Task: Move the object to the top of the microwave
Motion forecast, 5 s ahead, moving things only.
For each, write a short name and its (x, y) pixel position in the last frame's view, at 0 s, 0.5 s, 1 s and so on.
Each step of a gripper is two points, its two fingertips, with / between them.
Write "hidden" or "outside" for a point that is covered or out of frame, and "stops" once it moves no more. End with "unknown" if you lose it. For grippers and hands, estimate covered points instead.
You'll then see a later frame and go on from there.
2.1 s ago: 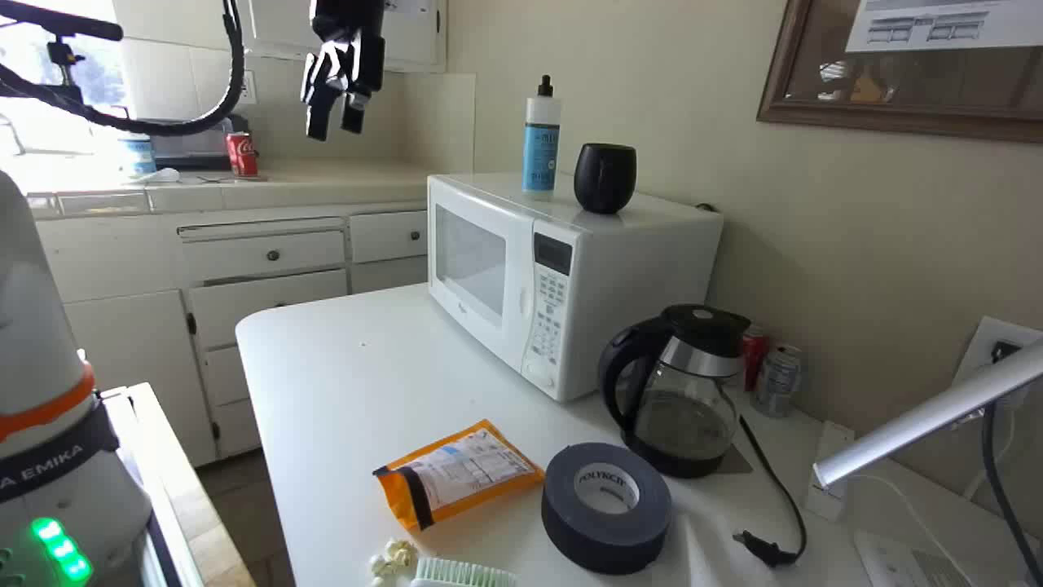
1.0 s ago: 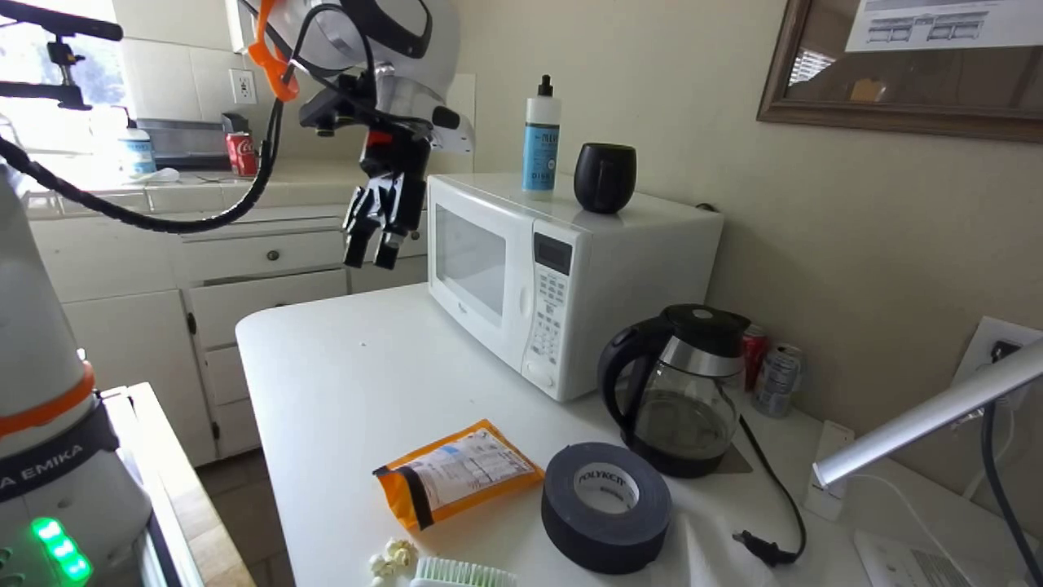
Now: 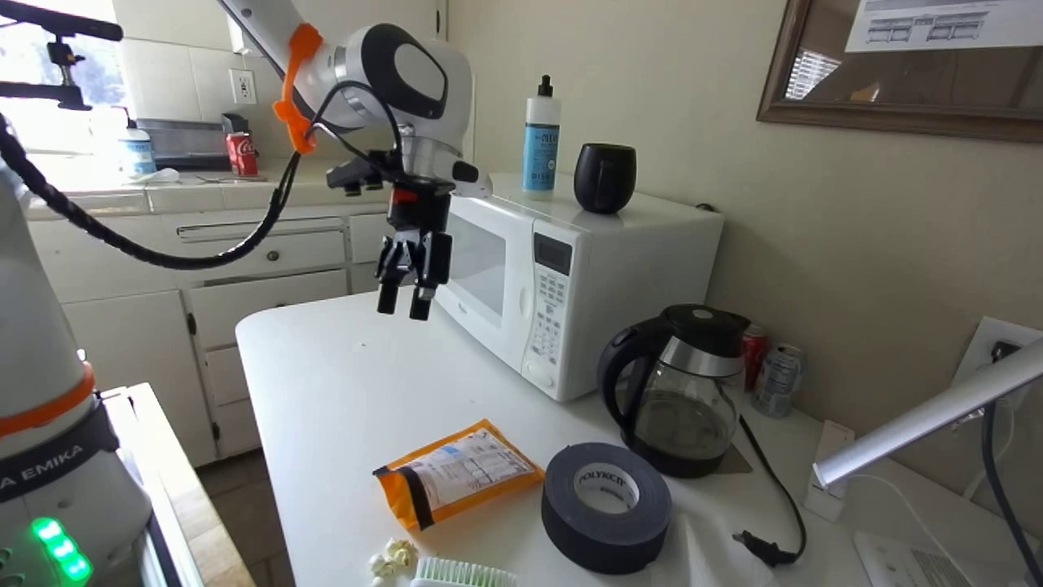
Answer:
orange snack pouch: (460, 473) (460, 473) (460, 473) (460, 473) (460, 473) (460, 473) (459, 475) (457, 484) (444, 455) (435, 394) (429, 357)
gripper: (420, 318)/(388, 313) (446, 382)/(407, 374) (453, 403)/(415, 392) (460, 415)/(428, 406) (491, 421)/(450, 422) (485, 429)/(450, 430) (480, 437)/(455, 439) (473, 452)/(466, 453) (453, 434)/(452, 434) (441, 359)/(441, 359) (428, 321)/(428, 321)

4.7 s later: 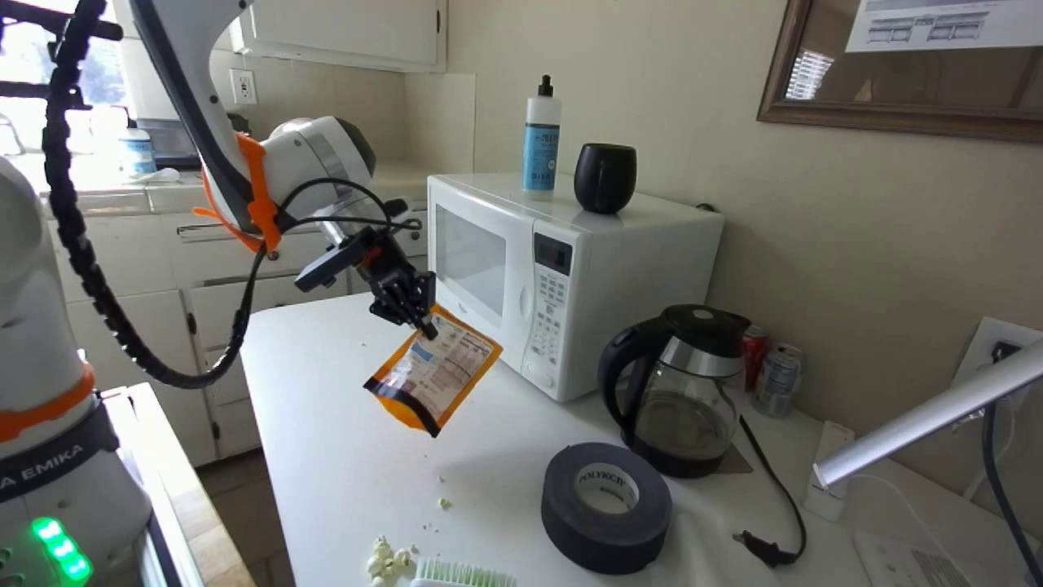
orange snack pouch: (432, 370) (428, 350) (406, 293) (387, 228) (364, 152) (349, 96) (362, 62) (418, 53) (463, 61) (483, 70) (494, 96)
gripper: (434, 335)/(433, 335) (428, 318)/(427, 319) (396, 265)/(396, 265) (369, 202)/(369, 202) (346, 138)/(346, 139) (311, 58)/(311, 59) (328, 52)/(327, 52) (394, 32)/(393, 33) (442, 46)/(442, 46) (464, 53)/(464, 54) (476, 74)/(475, 74)

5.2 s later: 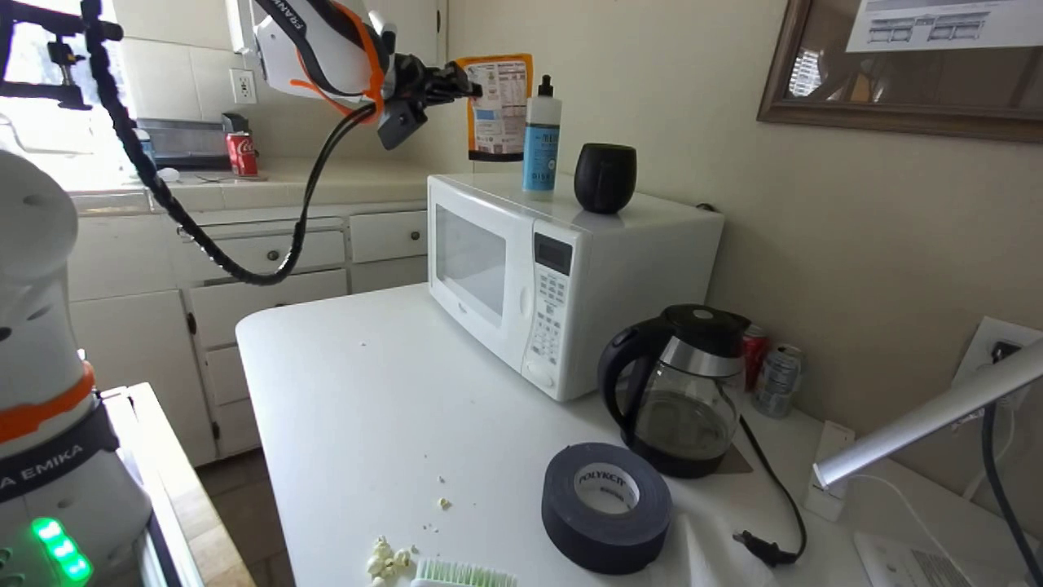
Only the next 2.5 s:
orange snack pouch: (499, 109) (496, 122) (511, 118) (511, 127) (511, 133) (510, 135)
gripper: (478, 89)/(478, 89) (478, 105)/(478, 105) (494, 98)/(494, 99) (495, 111)/(495, 111) (497, 117)/(493, 120) (497, 106)/(479, 118)

